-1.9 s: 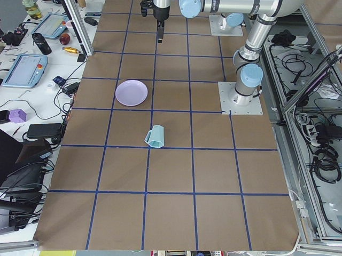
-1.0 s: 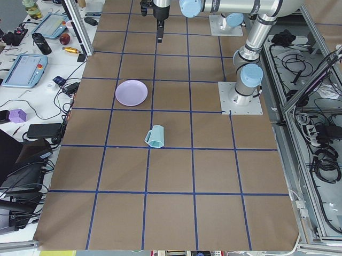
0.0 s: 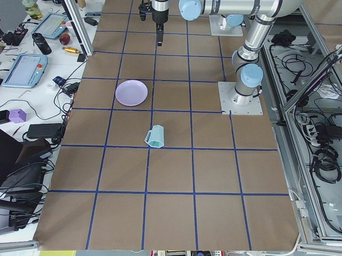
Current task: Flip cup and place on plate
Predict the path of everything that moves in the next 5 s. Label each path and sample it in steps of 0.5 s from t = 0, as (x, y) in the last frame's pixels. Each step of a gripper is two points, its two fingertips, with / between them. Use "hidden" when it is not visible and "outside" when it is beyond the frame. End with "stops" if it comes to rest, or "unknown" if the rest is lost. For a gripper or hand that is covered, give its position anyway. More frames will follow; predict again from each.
black robot gripper: (159, 46)/(160, 36) (157, 69)/(158, 60) (154, 93)/(156, 83) (152, 114)/(154, 105) (150, 128)/(153, 118) (149, 143)/(152, 130) (150, 147)/(153, 136) (151, 148)/(154, 138) (151, 148)/(154, 139) (152, 144)/(155, 138) (153, 141)/(155, 138)

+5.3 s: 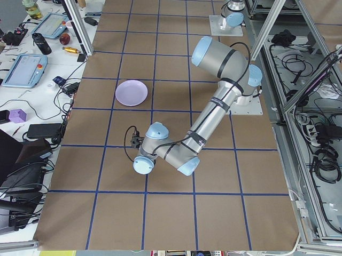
light blue faceted cup: hidden hidden (149, 114) (150, 105) (151, 94) (152, 83) (144, 84) (137, 85) (132, 86) stops
black robot gripper: (153, 140)/(154, 138) (150, 129)/(152, 127) (148, 119)/(149, 116) (148, 106)/(149, 104) (150, 93)/(151, 90) (151, 79)/(153, 77) (145, 80)/(147, 77) (139, 80)/(141, 78) (134, 81)/(136, 79) (134, 82)/(136, 80) (133, 84)/(140, 77)

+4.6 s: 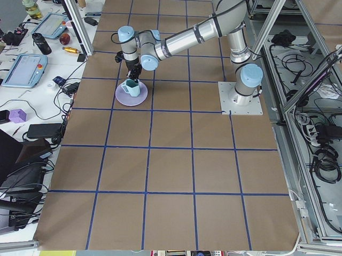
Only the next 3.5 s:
black robot gripper: (134, 83)/(136, 81) (132, 84)/(141, 76) (138, 72)/(146, 63) (145, 59)/(151, 49) (153, 49)/(157, 39) (163, 44)/(165, 33) (167, 42)/(168, 32) (169, 42)/(169, 31)

